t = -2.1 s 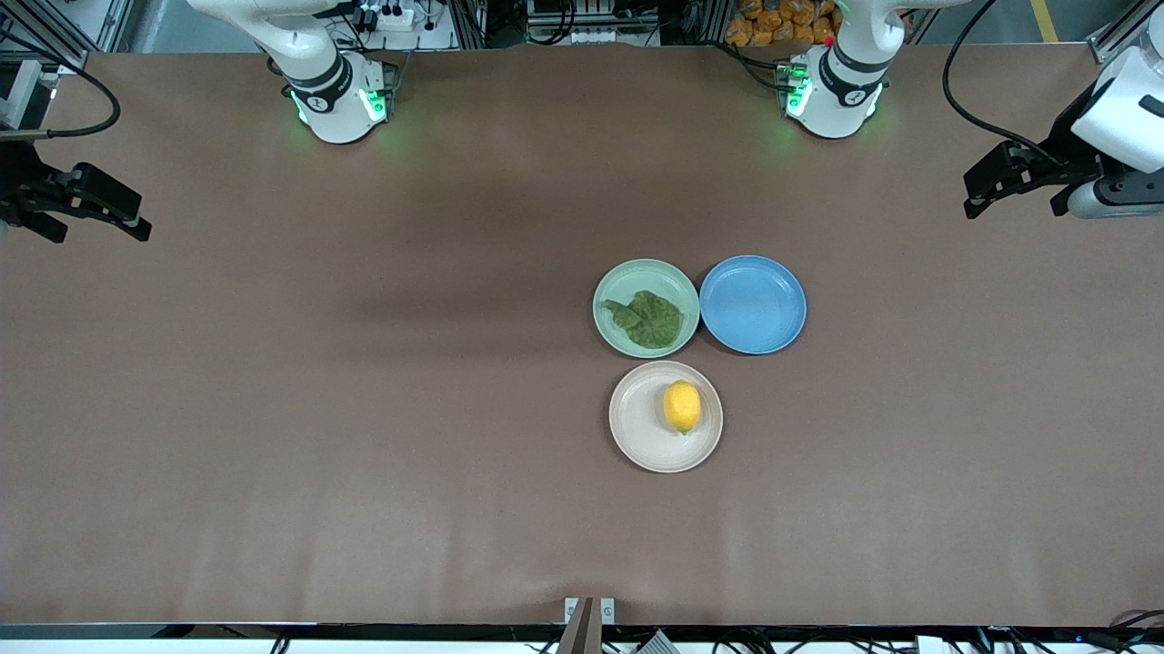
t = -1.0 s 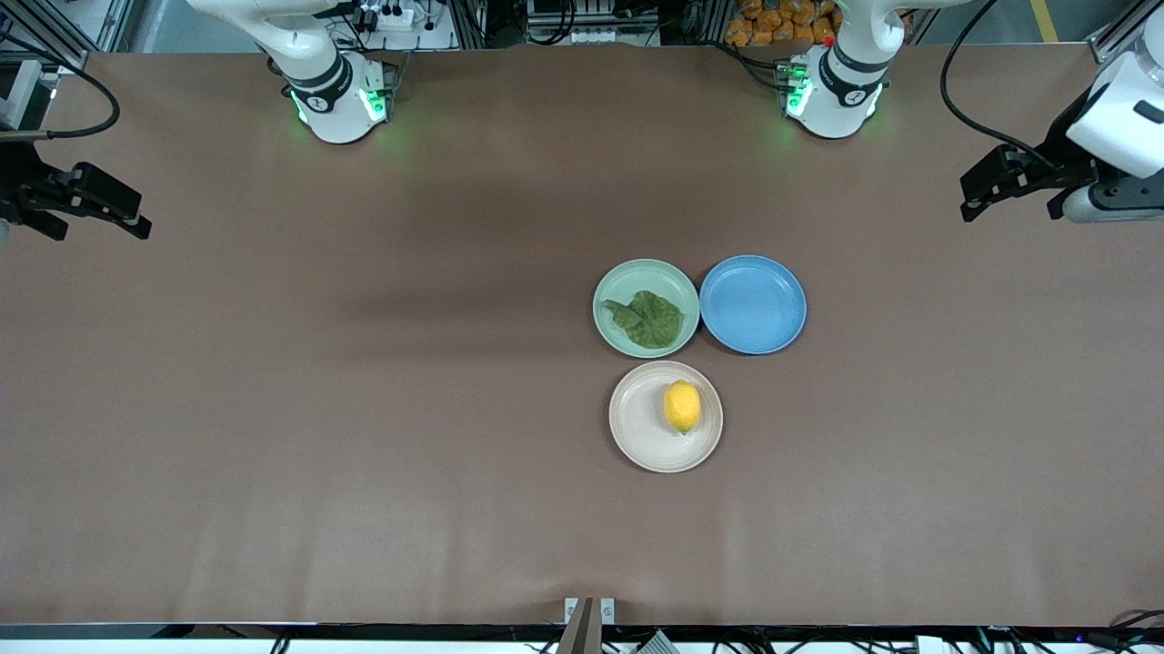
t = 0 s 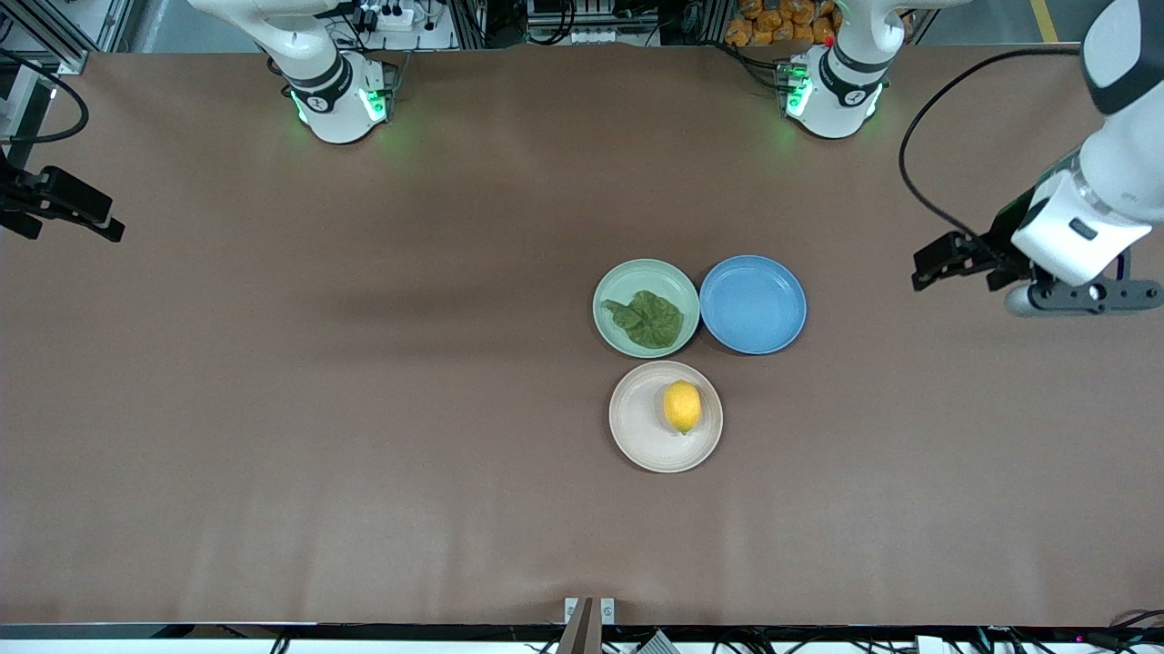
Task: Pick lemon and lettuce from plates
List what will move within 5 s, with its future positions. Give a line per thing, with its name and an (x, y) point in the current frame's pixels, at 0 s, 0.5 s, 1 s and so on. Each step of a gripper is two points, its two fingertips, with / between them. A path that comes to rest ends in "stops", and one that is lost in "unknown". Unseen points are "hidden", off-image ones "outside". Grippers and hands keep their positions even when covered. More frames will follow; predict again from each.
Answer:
yellow lemon: (682, 405) (682, 405) (682, 405) (682, 405) (682, 405) (682, 405) (682, 405) (682, 405) hidden (688, 407) (752, 396)
robot's left gripper: (918, 283)/(986, 283) (873, 340)/(936, 335) (783, 394)/(840, 384) (784, 398)/(840, 387) (755, 398)/(810, 384) (690, 400)/(741, 393) (674, 407)/(725, 404) (659, 406)/(707, 405) (660, 406)/(695, 405) (665, 416)/(699, 414) (738, 423)/(774, 416)
robot's right gripper: (42, 231)/(118, 234) (28, 230)/(103, 234) (27, 229)/(103, 234) (28, 229)/(104, 233) (30, 229)/(105, 233) (28, 228)/(104, 232) (31, 227)/(107, 231) (116, 228)/(190, 233) (299, 260)/(367, 270) (443, 290)/(504, 299) (534, 298)/(588, 304)

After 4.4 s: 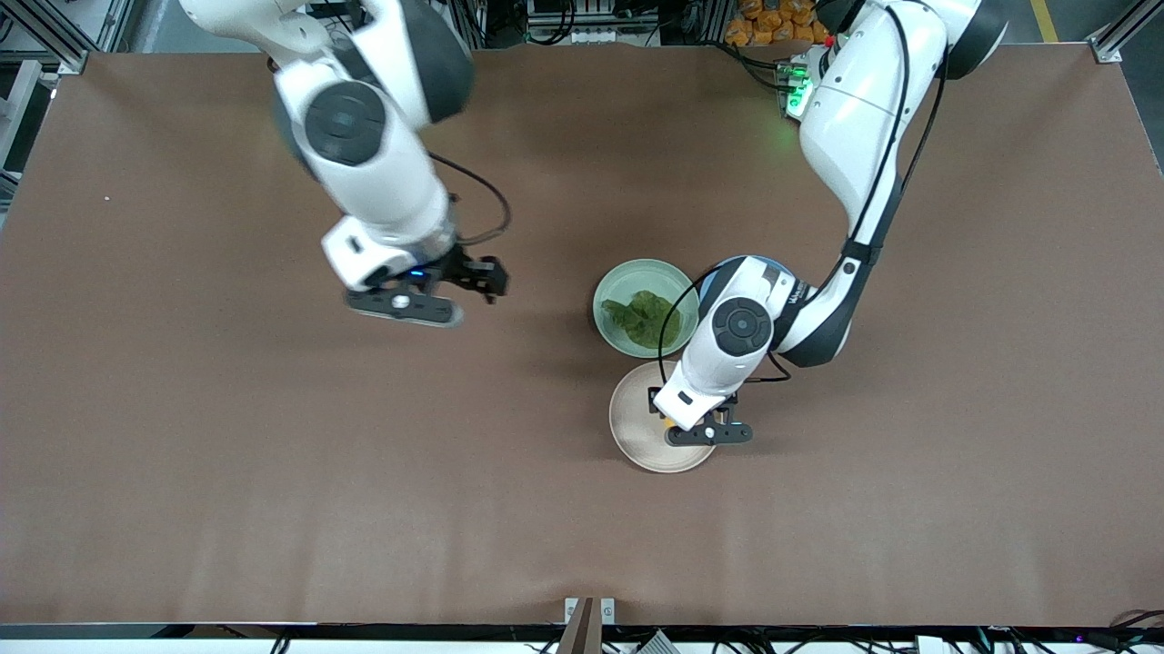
yellow lemon: (680, 409) (744, 397) (808, 385) (871, 374) (908, 365) (920, 360) (904, 361) (899, 377) stops
green lettuce leaf: (646, 320) (646, 320) (646, 320) (646, 320) (646, 320) (642, 322) (635, 327) (576, 340) (448, 368) (331, 393) (280, 401)
robot's left gripper: (662, 414)/(696, 413) (727, 424)/(763, 418) (790, 385)/(826, 375) (847, 375)/(883, 364) (899, 367)/(935, 360) (898, 361)/(932, 354) (884, 360)/(916, 354) (889, 386)/(923, 378) (890, 402)/(938, 391) (884, 410)/(936, 399) (886, 367)/(938, 352)
robot's right gripper: (428, 288)/(490, 298) (524, 297)/(579, 302) (584, 293)/(634, 301) (613, 305)/(658, 314) (615, 313)/(656, 321) (622, 316)/(652, 320) (630, 324)/(632, 324) (586, 329)/(589, 330) (443, 358)/(446, 359) (319, 376)/(322, 376) (264, 388)/(267, 388)

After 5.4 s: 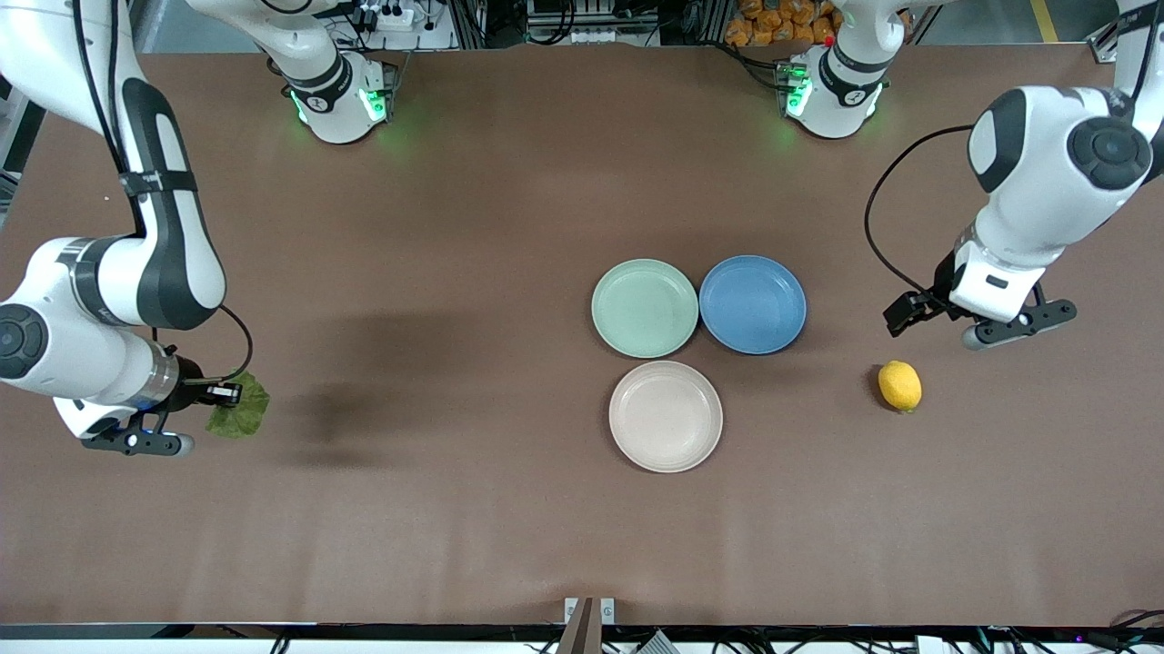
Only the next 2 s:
green lettuce leaf: (236, 407) (269, 402) stops
robot's left gripper: (894, 332)/(947, 316) (910, 319)/(971, 306) (942, 271)/(1016, 267) (956, 243)/(1033, 241) (956, 240)/(1033, 238)
robot's right gripper: (227, 400)/(229, 400) (261, 396)/(263, 396) (230, 398)/(266, 401) (158, 376)/(214, 381) (106, 319)/(170, 324)

